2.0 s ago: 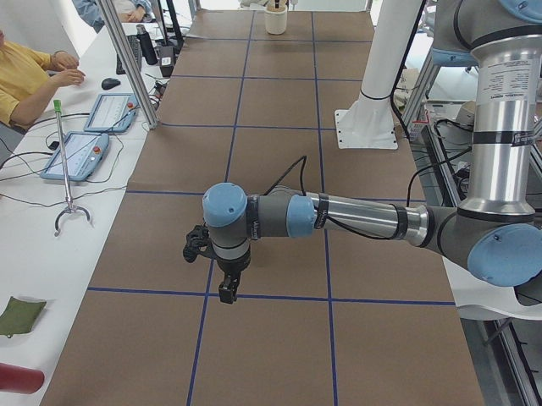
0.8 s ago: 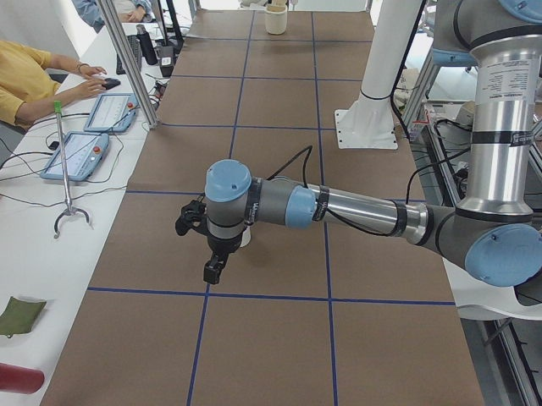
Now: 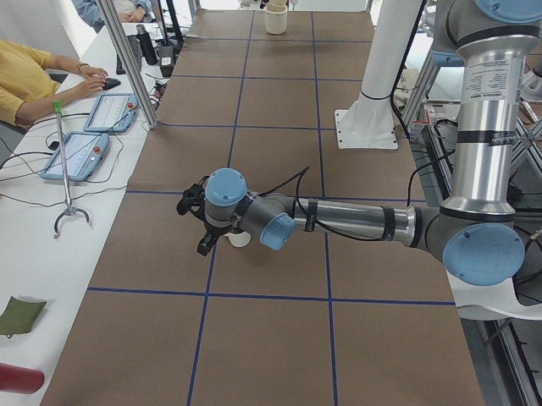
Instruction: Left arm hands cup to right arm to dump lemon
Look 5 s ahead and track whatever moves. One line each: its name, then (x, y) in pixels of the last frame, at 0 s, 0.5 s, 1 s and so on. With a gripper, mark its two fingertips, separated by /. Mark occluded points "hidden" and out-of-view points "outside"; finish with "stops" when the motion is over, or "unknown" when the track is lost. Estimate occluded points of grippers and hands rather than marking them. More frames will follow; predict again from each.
white mug: (237, 233) (237, 233) (237, 233) (237, 233) (239, 231) (237, 221) (228, 195) (218, 160) (209, 125) (203, 98) (210, 93)
robot's left gripper: (206, 250)/(223, 226) (228, 245)/(237, 221) (233, 248)/(239, 225) (236, 244)/(241, 226) (239, 237)/(240, 233) (237, 230)/(238, 229) (223, 190)/(223, 189) (207, 144)/(207, 143) (206, 114)/(205, 113) (213, 96)/(212, 96) (223, 88)/(222, 87)
robot's right gripper: (262, 9)/(256, 1) (263, 22)/(257, 15) (263, 24)/(257, 16) (263, 24)/(257, 17) (263, 24)/(257, 17) (262, 24)/(255, 16) (250, 20)/(242, 13) (237, 24)/(228, 16) (228, 45)/(218, 34) (228, 66)/(218, 53) (234, 79)/(223, 64)

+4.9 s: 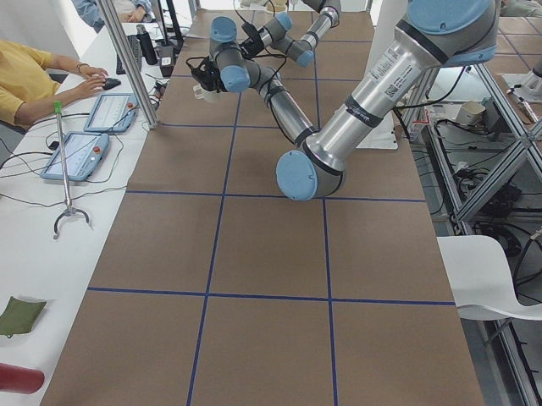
white mug: (209, 93) (215, 89) (221, 86) (226, 83) (227, 82) (229, 80) (230, 79) (231, 77) (233, 76) (234, 77) (231, 72)
robot's left gripper: (222, 89)/(221, 88) (228, 83)/(228, 83) (233, 82)/(233, 82) (235, 81)/(234, 80) (236, 80)/(236, 79) (239, 78)/(238, 78) (240, 78)/(239, 77) (241, 76)/(240, 76) (242, 75)/(241, 74) (244, 75)/(243, 74) (247, 83)/(236, 67)
robot's right gripper: (234, 77)/(222, 63) (239, 85)/(227, 70) stops

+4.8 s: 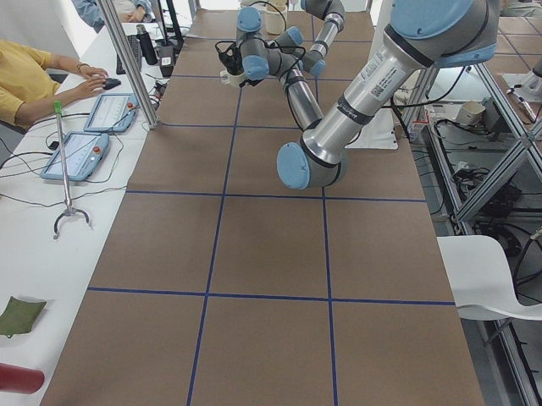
white mug: (235, 77) (225, 64) (215, 52) (218, 33) (230, 18) (244, 6) hidden hidden hidden hidden hidden
robot's left gripper: (250, 80)/(240, 67) (238, 91)/(227, 72) (224, 124)/(222, 103) (207, 163)/(215, 143) (200, 198)/(213, 179) (201, 208)/(215, 189) stops
robot's right gripper: (239, 86)/(230, 72) (234, 82)/(226, 70) (221, 69)/(216, 58) (224, 48)/(220, 39) (233, 25)/(231, 19) (249, 9)/(248, 5) (260, 1)/(260, 1) outside/(274, 3) outside/(280, 5) outside/(278, 6) outside/(278, 5)

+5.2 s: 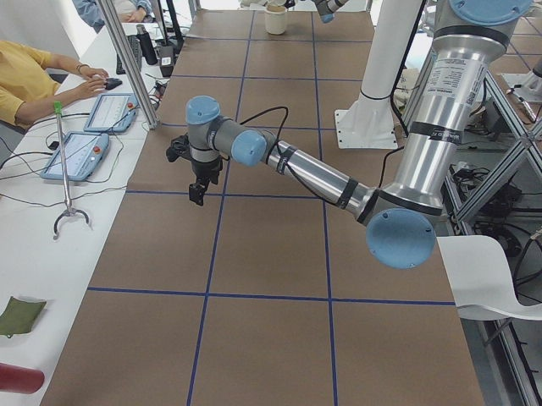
white mug: hidden hidden hidden hidden hidden hidden hidden hidden hidden (258, 6) (243, 10)
robot's right gripper: outside/(278, 5) outside/(278, 2) outside/(277, 1) outside outside outside outside/(281, 2) outside/(277, 6) (271, 4)/(270, 8) (261, 15)/(258, 10) (245, 22)/(240, 14)

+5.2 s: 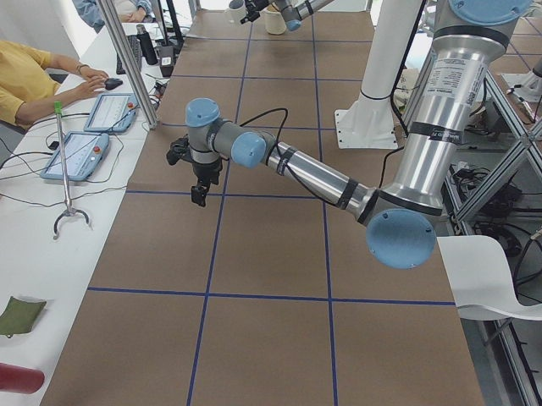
white mug: (236, 12) (226, 26) (216, 41) (216, 54) (219, 67) (221, 75) (222, 77) stops
robot's left gripper: (202, 204)/(215, 184) (200, 189)/(210, 169) (206, 150)/(211, 130) (221, 109)/(221, 89) (224, 94)/(221, 74) (226, 90)/(222, 70) (229, 90)/(225, 71) (232, 90)/(229, 73) (232, 87)/(230, 78) stops
robot's right gripper: (237, 24)/(231, 15) (223, 35)/(218, 26) (217, 59)/(212, 47) (219, 75)/(216, 62) (221, 85)/(218, 70) (225, 89)/(223, 74) (227, 93)/(224, 76) stops

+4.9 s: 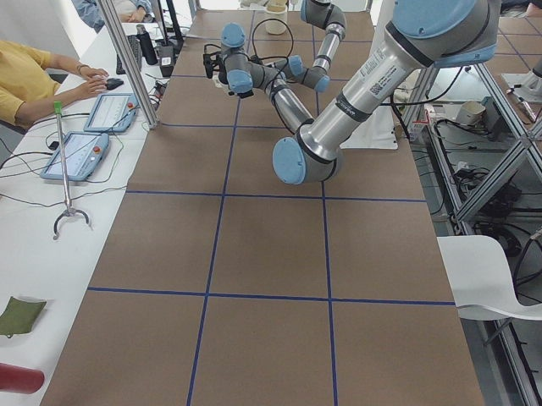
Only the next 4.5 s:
white mug: (225, 79) (226, 79) (226, 79) (226, 79) (226, 79) (226, 81) (224, 83) (223, 86) (220, 101) (216, 122)
robot's left gripper: (231, 88)/(230, 82) (231, 88)/(230, 82) (231, 88)/(230, 84) (230, 87)/(230, 86) (230, 87)/(230, 86) (230, 87)/(230, 86) (230, 87)/(229, 86) (228, 89)/(227, 88) (222, 102)/(221, 102) (218, 124)/(218, 123)
robot's right gripper: (229, 94)/(226, 77) (229, 94)/(226, 77) (229, 93)/(226, 76) (231, 93)/(228, 74) (239, 94)/(235, 76) (253, 92)/(248, 74) (254, 79)/(248, 63) (235, 65)/(230, 50) (216, 54)/(212, 40) (213, 45)/(211, 33)

